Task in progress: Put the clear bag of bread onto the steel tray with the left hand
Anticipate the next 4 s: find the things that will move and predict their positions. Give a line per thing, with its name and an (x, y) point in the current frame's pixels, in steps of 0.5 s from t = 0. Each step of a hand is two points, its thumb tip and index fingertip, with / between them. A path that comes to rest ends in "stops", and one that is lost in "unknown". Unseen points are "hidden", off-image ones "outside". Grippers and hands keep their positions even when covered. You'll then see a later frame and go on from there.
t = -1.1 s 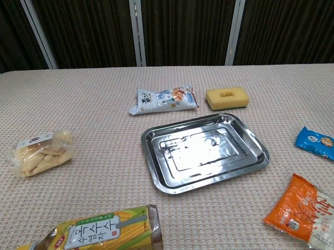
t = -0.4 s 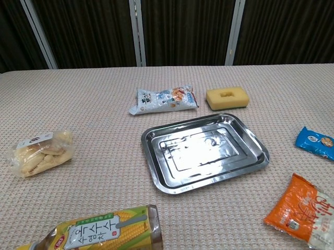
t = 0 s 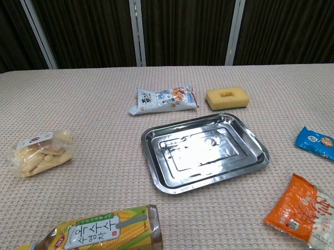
clear bag of bread: (42, 154) (42, 154) (42, 154) (48, 156) (65, 129) (118, 109) (179, 140) (200, 161) (199, 161)
left robot hand: outside outside (7, 161)/(39, 116) (32, 167)/(59, 131) (56, 136)/(75, 108) (110, 113)/(127, 89) (165, 126)/(185, 82) (125, 120)/(146, 66) outside

